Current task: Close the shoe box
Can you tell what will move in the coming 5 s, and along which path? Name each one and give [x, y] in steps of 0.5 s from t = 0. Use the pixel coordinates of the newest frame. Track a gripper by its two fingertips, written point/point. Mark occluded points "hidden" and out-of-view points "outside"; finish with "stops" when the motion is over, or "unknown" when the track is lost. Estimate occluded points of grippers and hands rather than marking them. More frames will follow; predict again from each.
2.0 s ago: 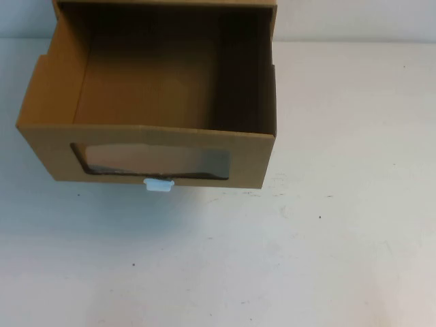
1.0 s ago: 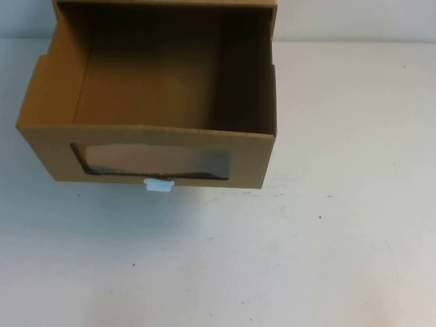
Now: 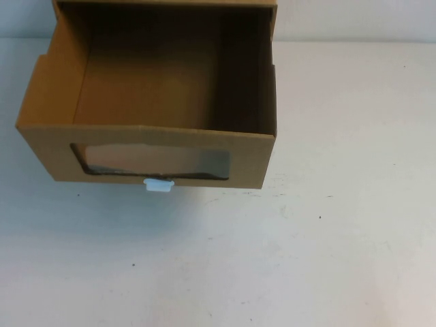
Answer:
right gripper: outside outside outside outside outside outside outside outside [377, 224]/[376, 212] [254, 201]/[251, 188] [157, 174]/[152, 161]

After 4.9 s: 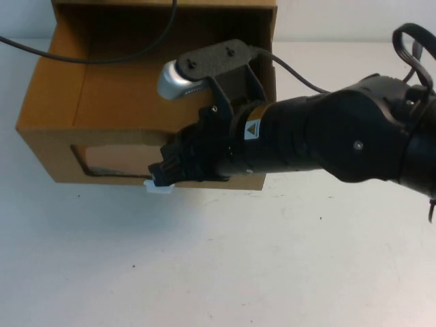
brown cardboard shoe box drawer: [153, 99] [158, 88] [159, 74] [160, 72] [164, 57] [167, 53] [170, 50] [169, 44] stops
right gripper: [156, 182]/[151, 169] [161, 142]/[157, 129] [168, 109]/[163, 96] [172, 96]/[168, 82] [188, 59]/[187, 46] [191, 51]/[190, 39] [195, 43]/[194, 31] [212, 16]/[211, 3] [303, 84]/[300, 68] outside outside

